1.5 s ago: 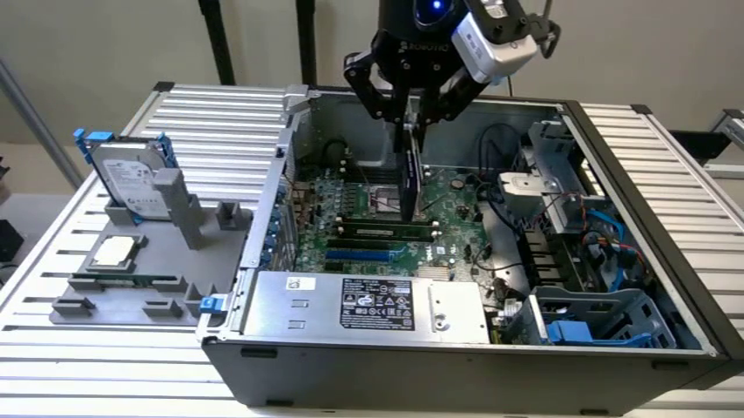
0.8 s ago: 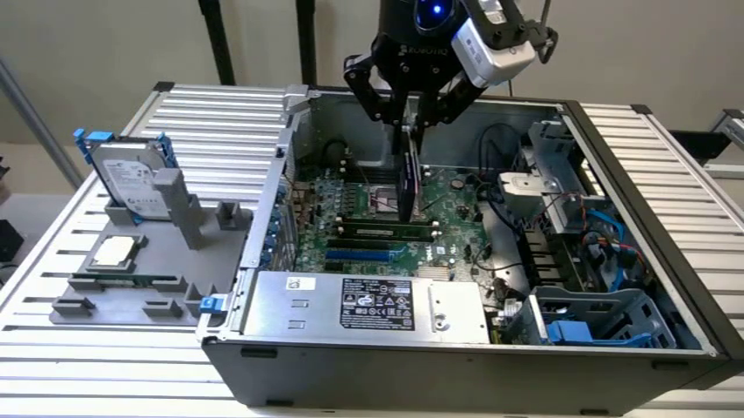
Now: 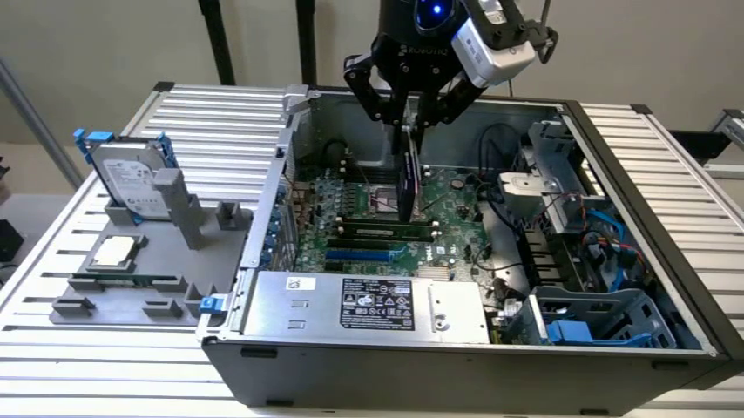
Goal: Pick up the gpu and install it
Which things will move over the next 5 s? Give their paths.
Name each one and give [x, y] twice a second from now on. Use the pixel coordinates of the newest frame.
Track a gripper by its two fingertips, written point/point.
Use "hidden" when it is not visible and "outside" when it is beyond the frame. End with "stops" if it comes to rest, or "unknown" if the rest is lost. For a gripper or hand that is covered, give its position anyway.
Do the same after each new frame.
gripper: [405, 148]/[405, 148] [405, 148]/[405, 148] [405, 148]/[405, 148] [405, 149]/[405, 149] [404, 151]/[404, 151] [404, 153]/[404, 153] [404, 155]/[404, 155] [403, 157]/[403, 157] [403, 159]/[403, 159] stops

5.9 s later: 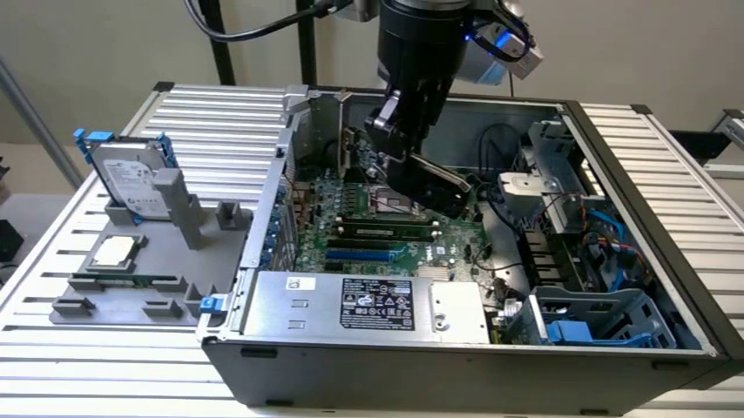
black graphics card: [402, 174] [402, 175] [401, 175] [400, 178] [398, 182] [393, 186] [388, 191] [384, 195] [376, 203] [368, 210] [362, 217]
gripper: [404, 166]/[404, 166] [404, 168]/[404, 168] [404, 169]/[404, 169] [403, 172]/[403, 172] [403, 176]/[403, 176] [402, 181]/[402, 181] [397, 187]/[397, 187] [388, 193]/[388, 193] [379, 201]/[379, 201] [372, 208]/[372, 208] [363, 214]/[363, 214]

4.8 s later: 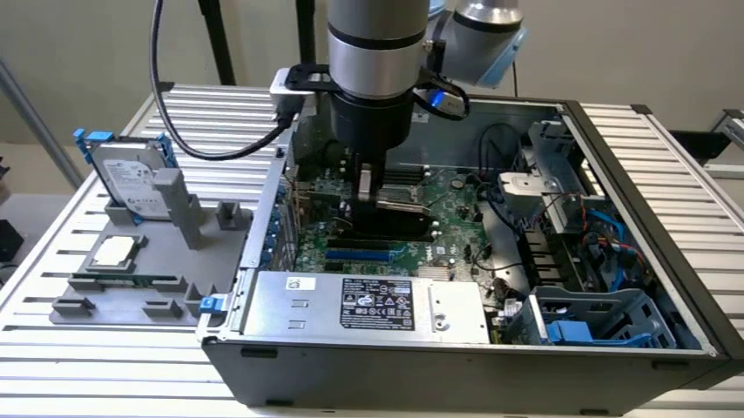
black graphics card: [364, 215] [360, 220] [358, 224] [357, 229] [356, 230] stops
gripper: [366, 212]/[366, 212] [362, 217]/[362, 217] [362, 222]/[362, 222] [361, 226]/[361, 226] [359, 229]/[359, 229] stops

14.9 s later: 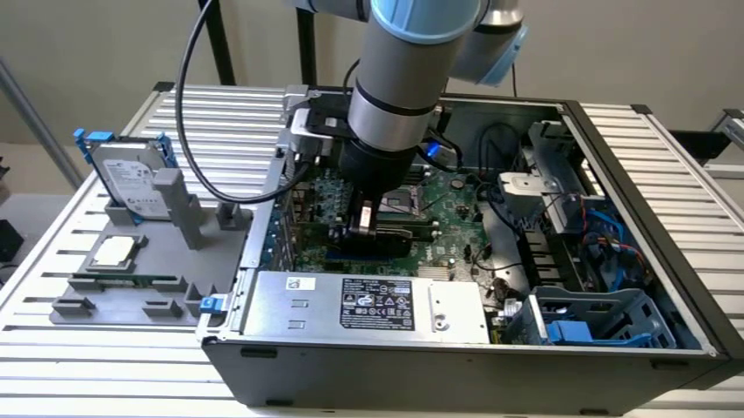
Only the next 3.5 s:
gripper: [352, 238]/[352, 238] [352, 237]/[352, 237] [352, 237]/[352, 237] [352, 238]/[352, 238] [352, 240]/[352, 240] [353, 226]/[351, 249] [355, 201]/[352, 252] [352, 219]/[352, 219]

